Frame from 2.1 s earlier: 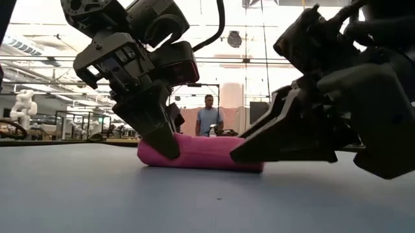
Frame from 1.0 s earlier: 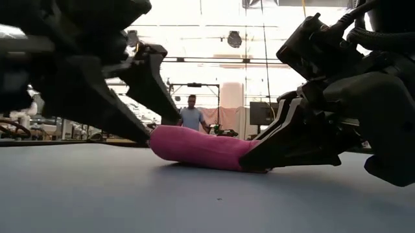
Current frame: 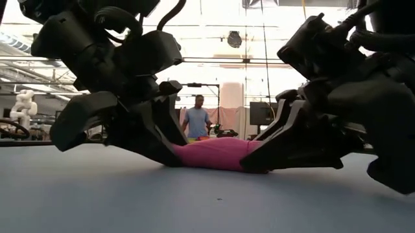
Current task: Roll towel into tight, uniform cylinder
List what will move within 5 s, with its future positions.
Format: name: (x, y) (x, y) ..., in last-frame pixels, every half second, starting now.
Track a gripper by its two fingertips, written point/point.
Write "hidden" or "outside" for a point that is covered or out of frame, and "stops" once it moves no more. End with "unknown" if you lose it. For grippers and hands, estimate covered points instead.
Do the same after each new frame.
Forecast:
pink rolled towel: (215, 154) (230, 151) (232, 150) (232, 151) (232, 151) (232, 152) (233, 152) (233, 152) (239, 152) (245, 149) (247, 149)
robot's left gripper: (187, 159)/(177, 171) (188, 164)/(187, 164) (192, 161)/(191, 160) (195, 160)/(194, 159) (196, 159)/(195, 158) (198, 158)/(197, 157) (208, 121)/(202, 118) (205, 144)/(191, 165) (210, 156)/(209, 157) (213, 149)/(213, 147) (216, 148)/(216, 147)
robot's right gripper: (246, 188)/(245, 181) (276, 135)/(268, 126) (276, 139)/(265, 124) (254, 163)/(253, 142) (238, 168)/(244, 153) (246, 180)/(249, 173) (255, 195)/(257, 191) (257, 197)/(258, 193) (260, 193)/(260, 186) (296, 107)/(280, 101) (262, 144)/(263, 128)

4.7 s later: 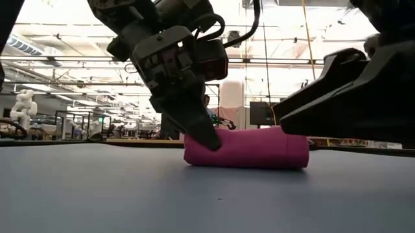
pink rolled towel: (247, 148) (246, 150) (244, 152) (244, 152) (244, 154) (245, 155) (246, 155) (250, 152) (254, 150) stops
robot's left gripper: (217, 148)/(216, 147) (216, 148)/(216, 147) (218, 148)/(218, 147) (225, 118)/(210, 110) (224, 139)/(211, 167) (227, 148)/(217, 172) (224, 160)/(219, 173) (215, 178)/(214, 179) (221, 172)/(220, 170) (227, 167)/(227, 165) (228, 167)/(228, 164)
robot's right gripper: (277, 139)/(271, 123) (254, 151)/(256, 136) (257, 191)/(262, 173) (261, 195)/(266, 183) (261, 195)/(268, 187) (262, 197)/(269, 189) (263, 195)/(269, 186) (284, 155)/(278, 137) (263, 142)/(266, 133) (272, 164)/(275, 153) (262, 148)/(265, 141)

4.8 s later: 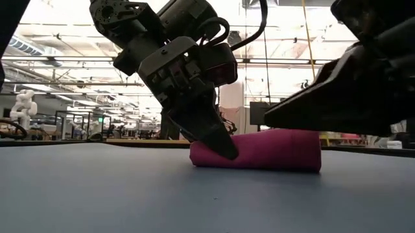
robot's left gripper: (228, 167)/(227, 165) (228, 166)/(228, 164) (233, 142)/(231, 136) (230, 130)/(222, 141) (229, 147)/(222, 165) (234, 134)/(231, 152) (231, 133)/(224, 154) (231, 161)/(227, 172) (228, 175)/(228, 176) (224, 179)/(223, 179) (224, 179)/(224, 179)
robot's right gripper: (262, 133)/(265, 126) (266, 163)/(269, 154) (271, 192)/(276, 180) (273, 193)/(278, 180) (273, 193)/(278, 180) (273, 194)/(278, 182) (273, 194)/(278, 182) (274, 192)/(279, 179) (293, 159)/(290, 135) (273, 166)/(277, 152) (273, 185)/(277, 173)

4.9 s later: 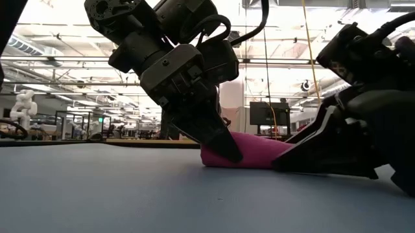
robot's left gripper: (224, 179)/(223, 179) (229, 160)/(226, 161) (234, 114)/(221, 133) (238, 131)/(232, 151) (234, 149)/(231, 156) (228, 161)/(227, 160) (225, 161)/(225, 159) (226, 161)/(226, 160) (228, 161)/(226, 161) (223, 107)/(214, 127) (223, 115)/(216, 133)
robot's right gripper: (273, 185)/(277, 170) (282, 190)/(285, 185) (282, 191)/(285, 188) (281, 189)/(284, 186) (280, 189)/(282, 186) (342, 146)/(310, 123) (298, 159)/(285, 128) (268, 177)/(267, 159) (277, 189)/(278, 180) (279, 197)/(280, 194) (276, 201)/(277, 200)

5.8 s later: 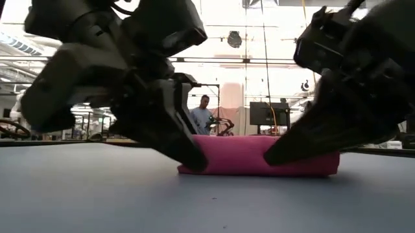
pink rolled towel: (259, 155) (261, 155) (262, 154) (258, 153) (254, 151) (254, 152) (256, 152) (260, 154) (265, 155) (268, 156) (269, 157)
robot's left gripper: (206, 163)/(203, 167) (205, 174)/(203, 174) (199, 174)/(197, 172) (206, 176)/(202, 174) (205, 118)/(194, 108) (220, 123)/(213, 131) (215, 151)/(214, 155) (216, 161)/(214, 159) (221, 160)/(220, 158) (226, 156)/(227, 154) (219, 109)/(218, 115)
robot's right gripper: (269, 184)/(270, 183) (341, 137)/(299, 116) (289, 169)/(275, 147) (270, 195)/(266, 176) (265, 195)/(266, 193) (267, 191)/(268, 192) (266, 188)/(268, 190) (309, 133)/(290, 119) (291, 161)/(278, 139) (273, 186)/(271, 172) (276, 195)/(277, 191)

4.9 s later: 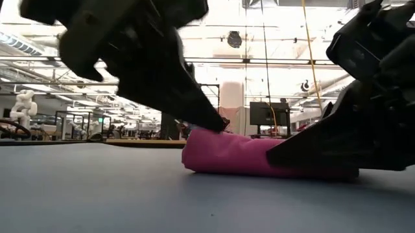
pink rolled towel: (268, 157) (270, 157) (273, 158) (279, 158) (286, 157) (292, 156) (298, 157) (302, 163) (310, 166) (312, 166) (314, 166)
robot's left gripper: (223, 125)/(223, 128) (211, 126)/(201, 149) (220, 142)/(210, 167) (222, 164)/(217, 171) (218, 175)/(215, 175) (224, 171)/(222, 170) (238, 133)/(234, 127) (251, 133)/(246, 127) (272, 156)/(269, 158) (279, 177)/(276, 178) (278, 176)/(275, 175)
robot's right gripper: (276, 194)/(277, 189) (276, 194)/(277, 193) (273, 192)/(275, 193) (283, 166)/(280, 163) (300, 126)/(294, 126) (302, 157)/(301, 157) (321, 177)/(321, 177) (326, 184)/(326, 184) (328, 188)/(328, 188) (311, 85)/(311, 86) (308, 170)/(308, 171)

